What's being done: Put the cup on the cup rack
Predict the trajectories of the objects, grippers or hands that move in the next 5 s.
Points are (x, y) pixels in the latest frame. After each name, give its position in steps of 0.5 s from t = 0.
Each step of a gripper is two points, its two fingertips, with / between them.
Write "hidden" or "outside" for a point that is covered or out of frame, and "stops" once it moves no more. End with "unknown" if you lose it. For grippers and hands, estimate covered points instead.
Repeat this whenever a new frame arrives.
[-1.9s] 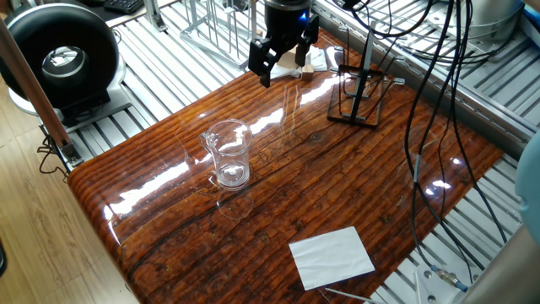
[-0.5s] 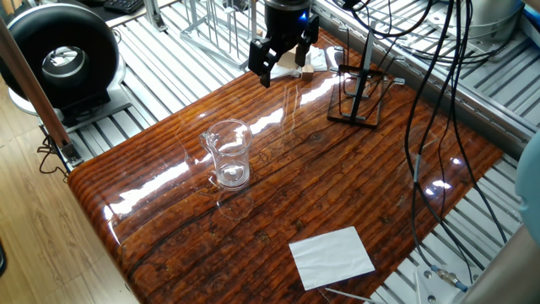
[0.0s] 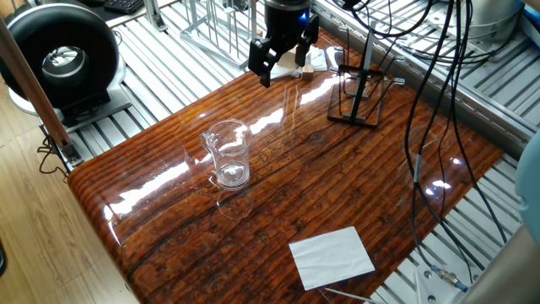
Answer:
gripper: (266, 85)/(298, 67) (266, 85)/(298, 67) (268, 88)/(268, 87) (246, 93)/(246, 93) (237, 97)/(237, 96) (226, 94)/(226, 93) (229, 87)/(229, 87) (227, 88)/(228, 87) (226, 87)/(226, 87) (224, 90)/(224, 90) (239, 100)/(239, 100)

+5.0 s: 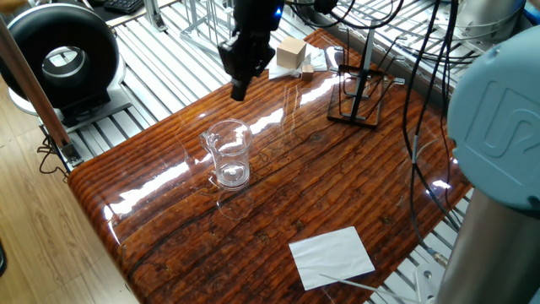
gripper: (235, 99)/(236, 99) (249, 102)/(249, 102) (243, 101)/(243, 101) (233, 104)/(234, 104) (228, 108)/(229, 107) (223, 106)/(223, 106) (220, 105)/(220, 105) (212, 103)/(212, 103) (214, 104)/(214, 103) (213, 106)/(213, 106) (211, 108)/(211, 108)

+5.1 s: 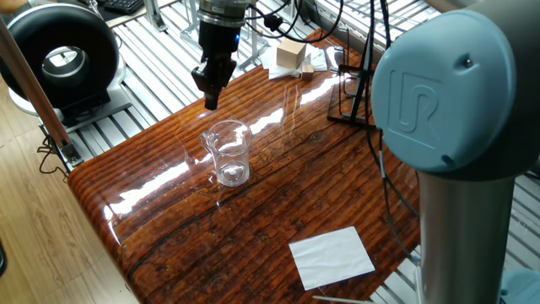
gripper: (210, 109)/(210, 109) (210, 111)/(211, 111) (210, 115)/(210, 114) (209, 119)/(209, 119) stops

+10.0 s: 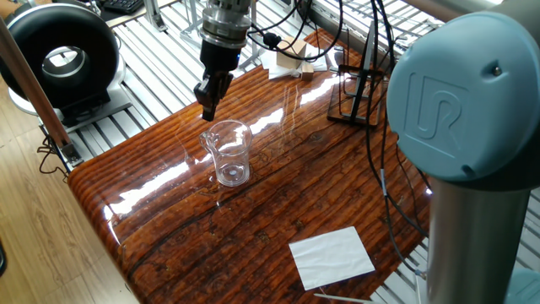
gripper: (207, 120)/(207, 120) (212, 120)/(212, 120) (219, 122)/(219, 122) (220, 123)/(220, 123) (216, 125)/(216, 124) (211, 126)/(212, 126) (201, 121)/(202, 121) (195, 118)/(196, 118) (198, 113)/(198, 113) (221, 96)/(221, 96) (225, 99)/(226, 99)

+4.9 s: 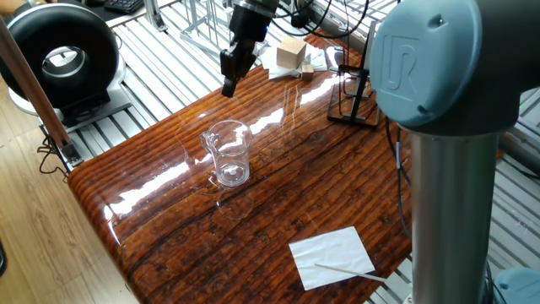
gripper: (226, 96)/(226, 96) (222, 103)/(222, 103) (219, 106)/(219, 106) (223, 108)/(223, 108) (228, 111)/(228, 111) (231, 113)/(231, 113) (233, 113)/(234, 113) (228, 110)/(229, 110) (225, 109)/(225, 109) (230, 104)/(231, 104) (232, 105)/(232, 105)

